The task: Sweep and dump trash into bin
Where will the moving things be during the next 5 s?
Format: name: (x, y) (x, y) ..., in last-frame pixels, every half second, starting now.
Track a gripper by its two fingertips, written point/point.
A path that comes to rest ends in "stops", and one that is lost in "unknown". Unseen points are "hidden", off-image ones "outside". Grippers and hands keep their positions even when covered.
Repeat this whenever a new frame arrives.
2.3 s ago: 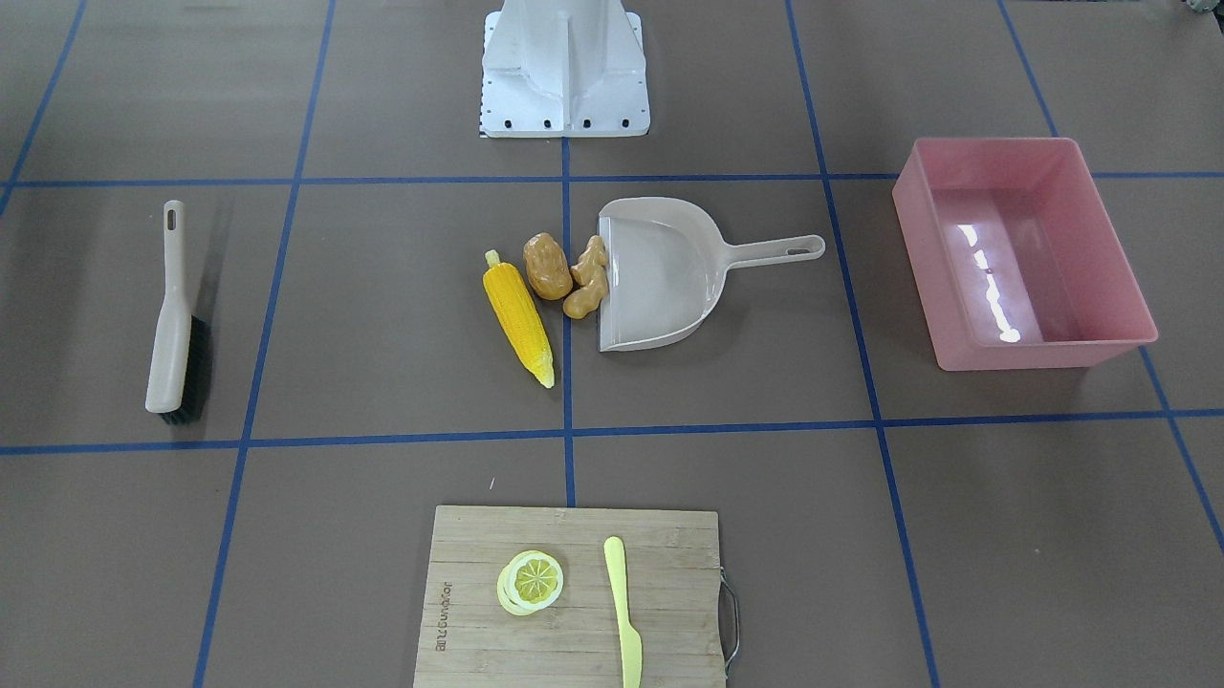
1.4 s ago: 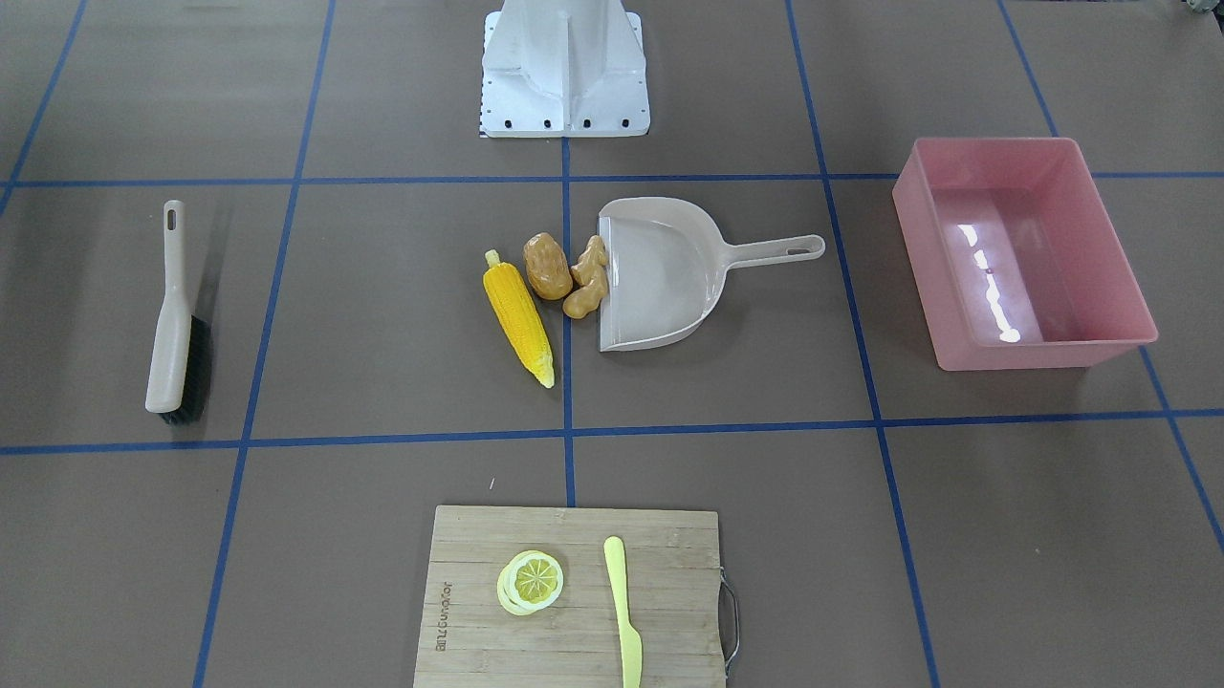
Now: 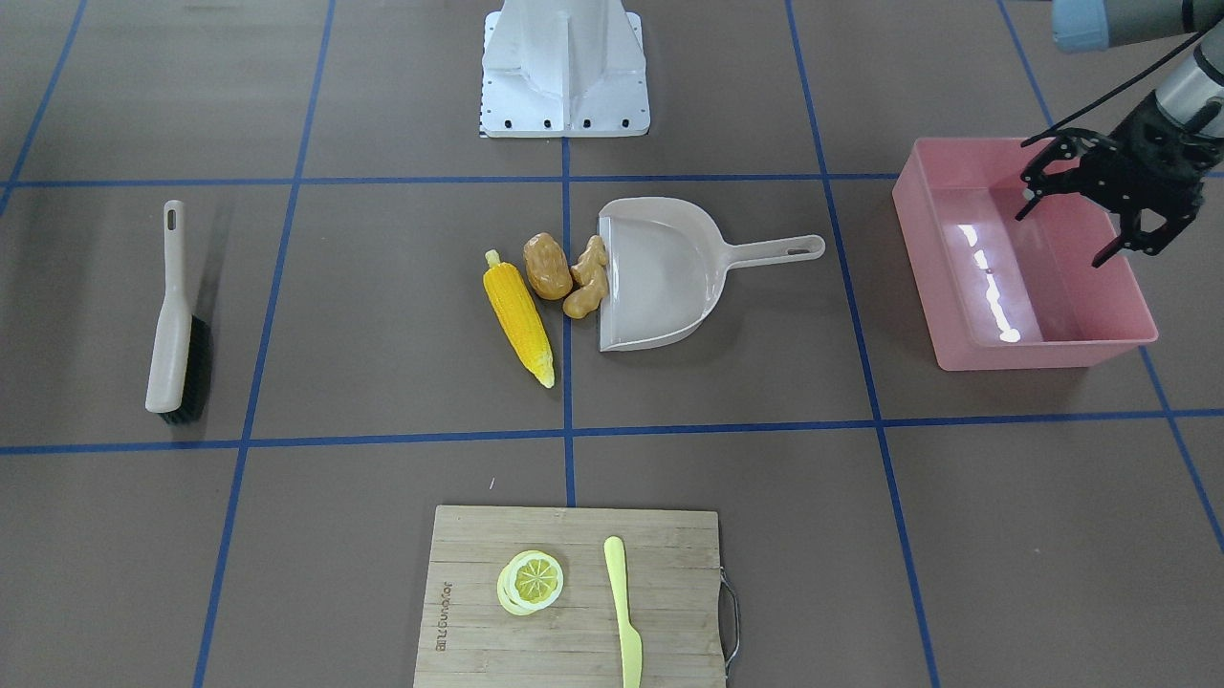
white hand brush with black bristles: (176, 329) (176, 329) (176, 329) (176, 329) (176, 329) (176, 329) (176, 329) (176, 329) (176, 329) (190, 330) (213, 331)
robot's left gripper: (1090, 261)/(1020, 219) (1002, 271)/(944, 222) (881, 259)/(846, 204) (822, 247)/(800, 193) (807, 267)/(789, 215) (792, 284)/(776, 233) (772, 284)/(759, 234) (759, 271)/(749, 221) (767, 272)/(757, 224) (771, 275)/(760, 227) (778, 280)/(766, 231)
robot's right gripper: outside outside outside (57, 246)/outside (196, 230)/(120, 250) (212, 229)/(140, 245) (208, 239)/(137, 252) (212, 241)/(145, 250) (205, 247)/(158, 253) (196, 251)/(176, 254) (212, 240)/(191, 244)

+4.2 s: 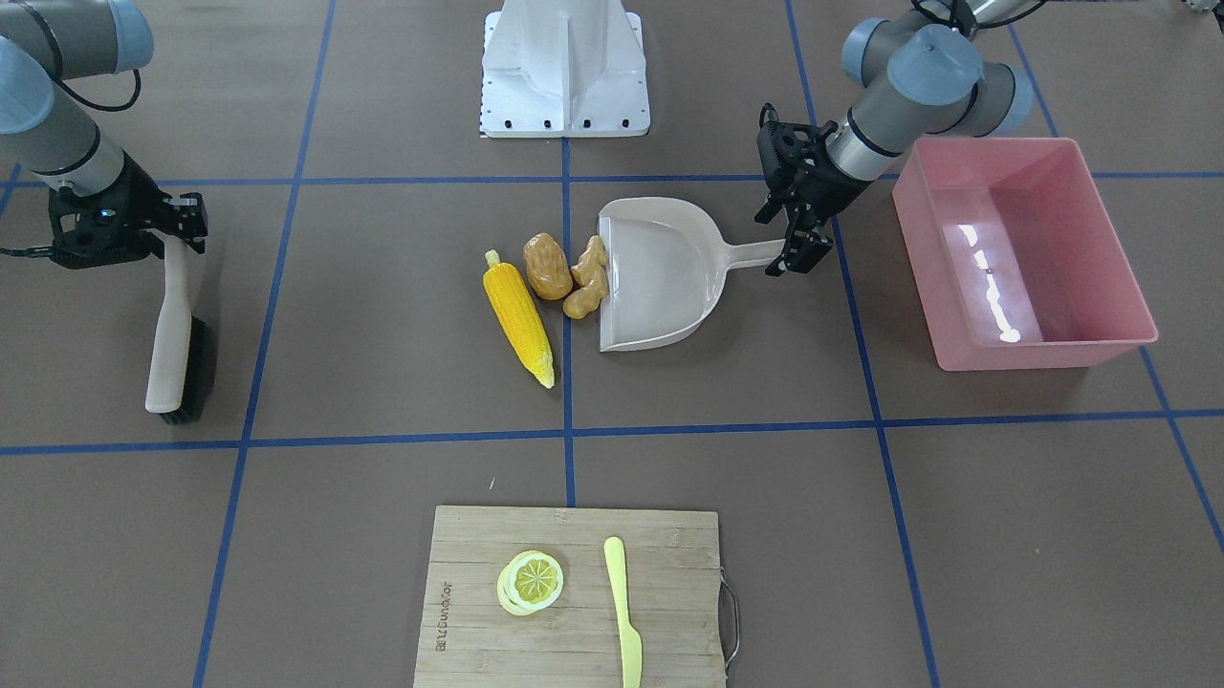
white hand brush with black bristles: (176, 329) (199, 330) (222, 332) (263, 324) (345, 293) (398, 282) (436, 282) (474, 281) (504, 277) (531, 271) (558, 266)
yellow corn cob: (518, 319) (518, 319) (518, 319) (518, 319) (518, 319) (519, 319) (519, 319) (520, 319) (538, 317) (564, 314) (590, 312)
brown potato: (547, 266) (547, 266) (547, 266) (547, 266) (547, 266) (548, 266) (549, 266) (550, 266) (566, 257) (589, 245) (611, 234)
tan ginger root: (589, 279) (589, 279) (589, 279) (589, 279) (589, 279) (590, 279) (590, 279) (591, 279) (605, 279) (627, 278) (648, 277)
robot's left gripper: (769, 274)/(759, 225) (773, 276)/(761, 227) (780, 282)/(767, 232) (784, 279)/(770, 229) (787, 278)/(773, 228) (788, 279)/(774, 229) (785, 277)/(772, 227) (789, 275)/(775, 225) (792, 275)/(778, 225) stops
robot's right gripper: (202, 249)/(165, 254) (200, 249)/(180, 252) (222, 244)/(201, 248) (271, 236)/(248, 240) (347, 206)/(326, 209) (406, 185)/(386, 187) (427, 203)/(408, 204) (469, 210)/(450, 211) (505, 204)/(487, 205) (530, 204)/(512, 206) (562, 198)/(545, 200)

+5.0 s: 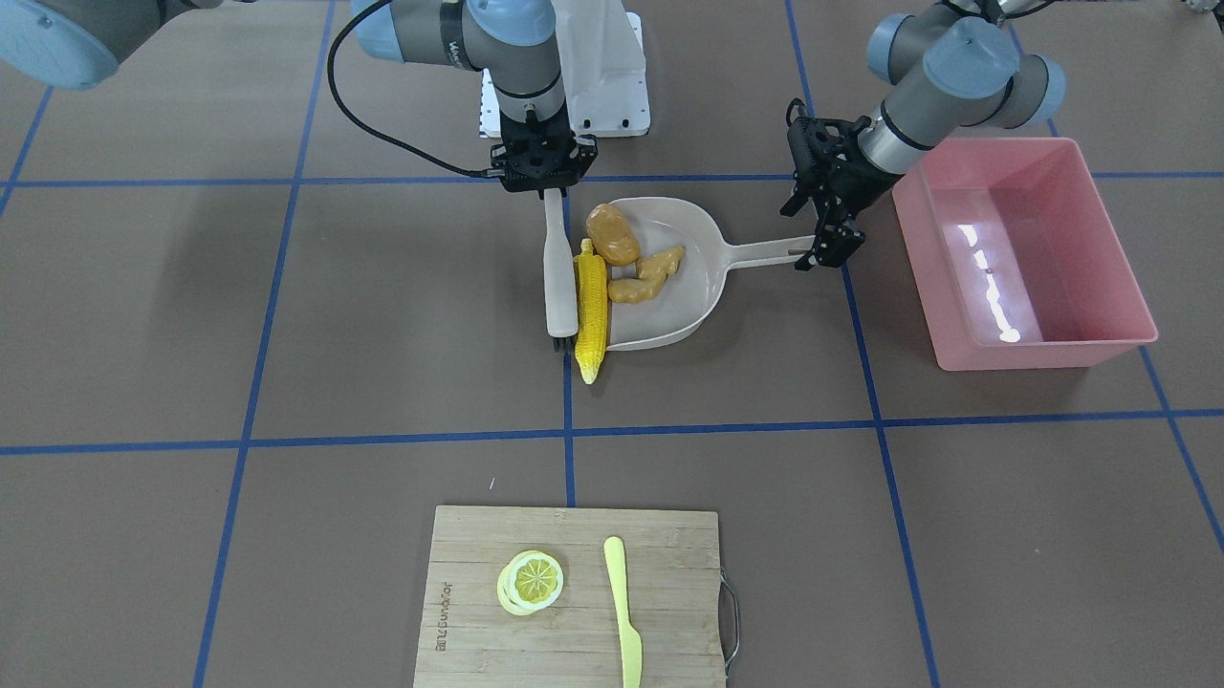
white hand brush with black bristles: (558, 266) (581, 256) (604, 247) (617, 239) (608, 231) (596, 227) (561, 254) (526, 282) (525, 305) (572, 320) (603, 305)
yellow corn cob: (591, 312) (613, 312) (635, 312) (648, 311) (641, 308) (635, 306) (636, 307) (636, 307) (638, 307) (641, 305) (654, 292)
brown potato: (612, 233) (628, 230) (644, 228) (655, 226) (654, 226) (652, 226) stops
tan ginger root: (648, 277) (668, 278) (688, 279) (702, 279) stops
robot's right gripper: (563, 198)/(545, 200) (590, 190)/(573, 193) (617, 185)/(600, 188) (638, 175)/(621, 180) (630, 173)/(613, 177) (612, 153)/(596, 157) (562, 162)/(544, 166) (497, 196)/(478, 200) (510, 235)/(491, 239) (556, 239)/(538, 242) (592, 228)/(574, 231)

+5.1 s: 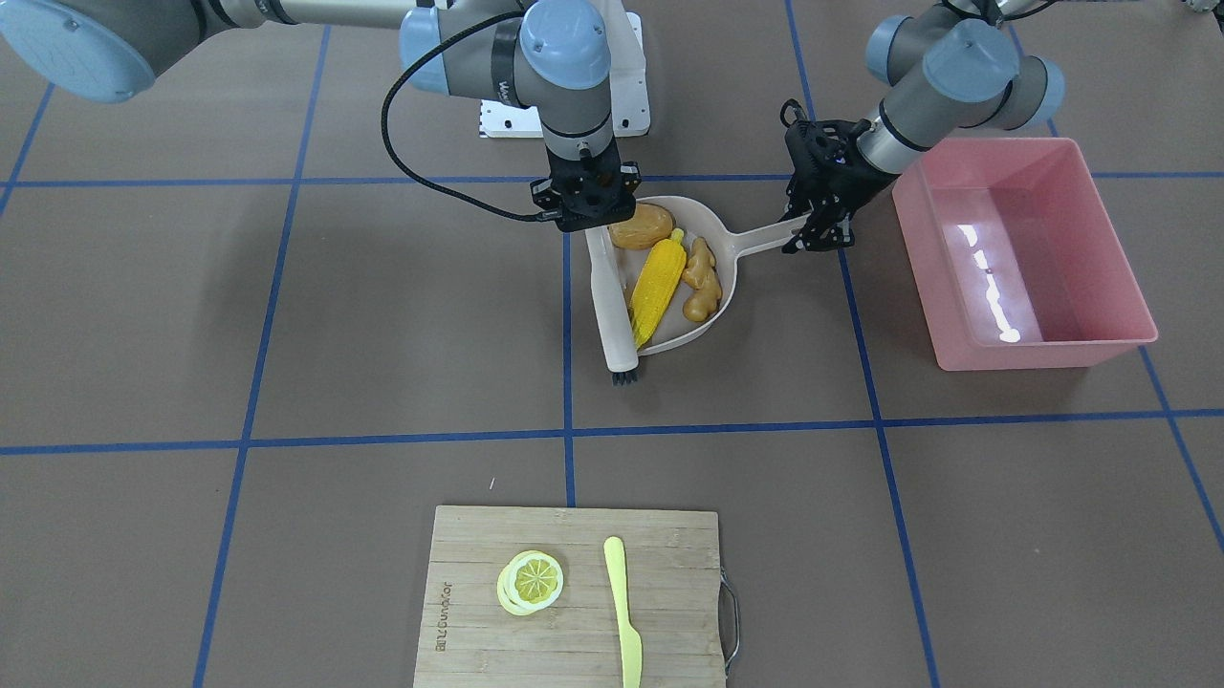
white hand brush with black bristles: (612, 300) (590, 291) (568, 283) (499, 291) (392, 313) (286, 335) (182, 355) (98, 366) (82, 343) (67, 320) (58, 314)
beige dustpan: (685, 268) (686, 267) (688, 266) (693, 267) (702, 270) (775, 264) (947, 244) (1085, 226) (1104, 210) (1122, 195) (1142, 180)
yellow corn cob: (658, 289) (659, 289) (660, 289) (664, 291) (672, 294) (751, 290) (939, 275) (1088, 260) (1105, 243) (1123, 225) (1066, 250)
brown potato: (641, 226) (641, 225) (641, 224) (644, 224) (650, 225) (717, 222) (876, 212) (1005, 202) (1024, 193) (1044, 184) (1007, 208)
tan ginger root: (702, 279) (703, 279) (705, 279) (711, 281) (721, 285) (797, 277) (976, 252) (1119, 228) (1137, 207) (1155, 186) (1126, 239)
robot's left gripper: (785, 252)/(778, 232) (786, 251)/(779, 232) (788, 249)/(781, 229) (791, 249)/(784, 229) (793, 249)/(786, 229) (861, 251)/(850, 230) (1044, 208)/(1024, 189) (1165, 140)/(1141, 125) (1166, 114)/(1144, 101) (1210, 96)/(1185, 84) outside
robot's right gripper: (600, 225)/(582, 229) (611, 219)/(593, 223) (581, 207)/(562, 211) (522, 202)/(502, 206) (408, 223)/(387, 227) (280, 242)/(257, 244) (189, 264)/(165, 264) (124, 273)/(101, 272) (106, 251)/(85, 251) (95, 230)/(74, 230) (81, 227)/(60, 228)

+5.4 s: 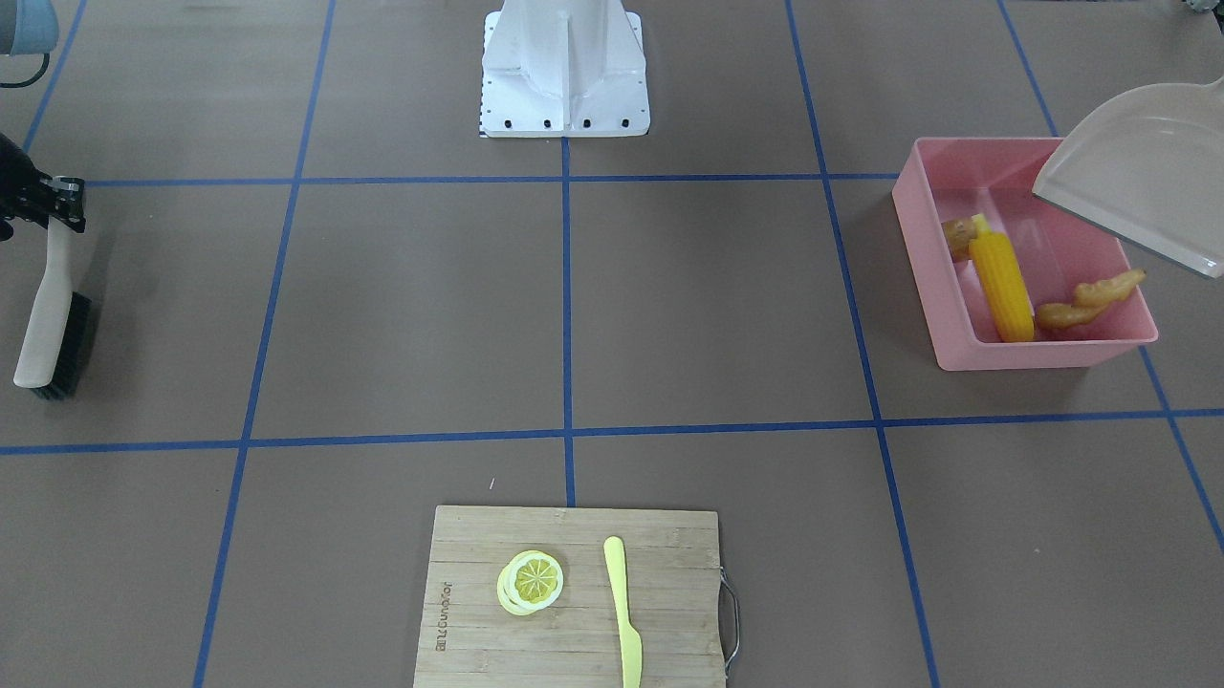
beige dustpan: (1159, 168) (1127, 158) (1054, 163) (912, 195) (791, 225) (751, 248) (710, 272) (679, 291) stops
yellow corn cob: (1000, 281) (991, 293) stops
robot's left gripper: outside outside (1192, 51)/(1166, 35) (1063, 129)/(1050, 108) (900, 242)/(897, 219) (829, 282)/(828, 259) (801, 301)/(800, 279) (787, 301)/(786, 277) (784, 305)/(782, 260) (856, 320)/(837, 258) (1073, 280)/(1009, 232)
robot's right gripper: (80, 227)/(59, 227) (92, 226)/(50, 226) (101, 224)/(31, 227) (5, 241)/outside outside outside outside outside outside outside outside

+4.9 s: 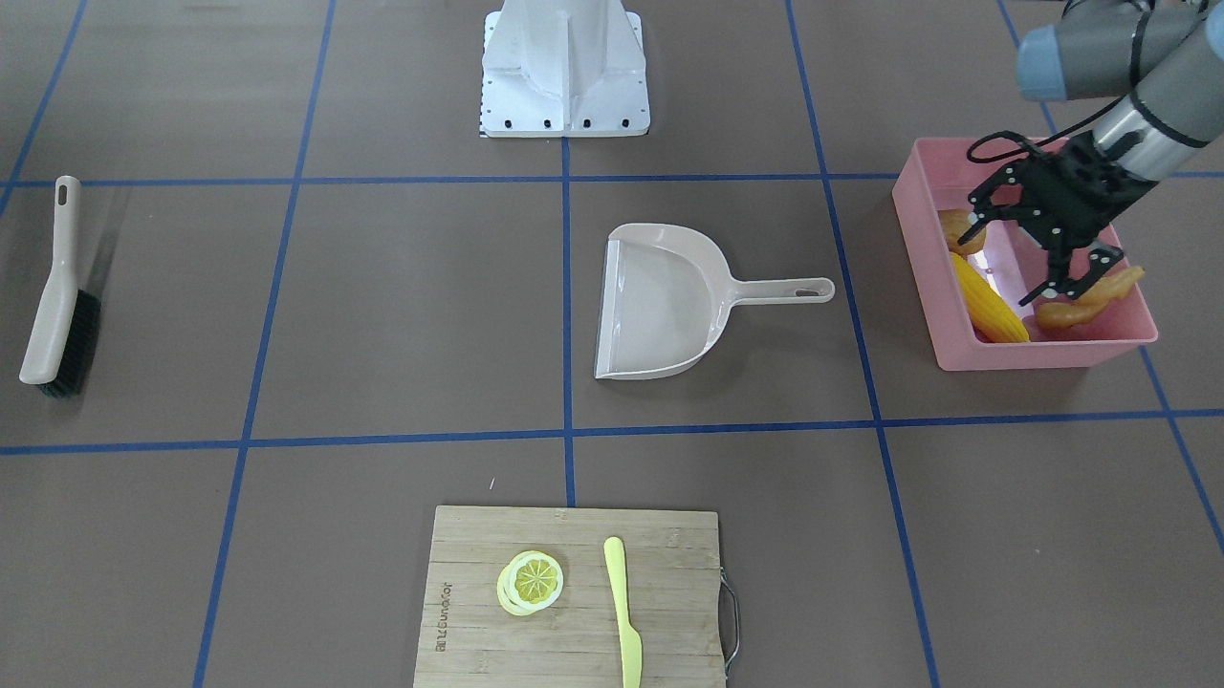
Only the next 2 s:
robot's left gripper: (1016, 301)/(963, 246) outside/(1163, 187) outside outside outside

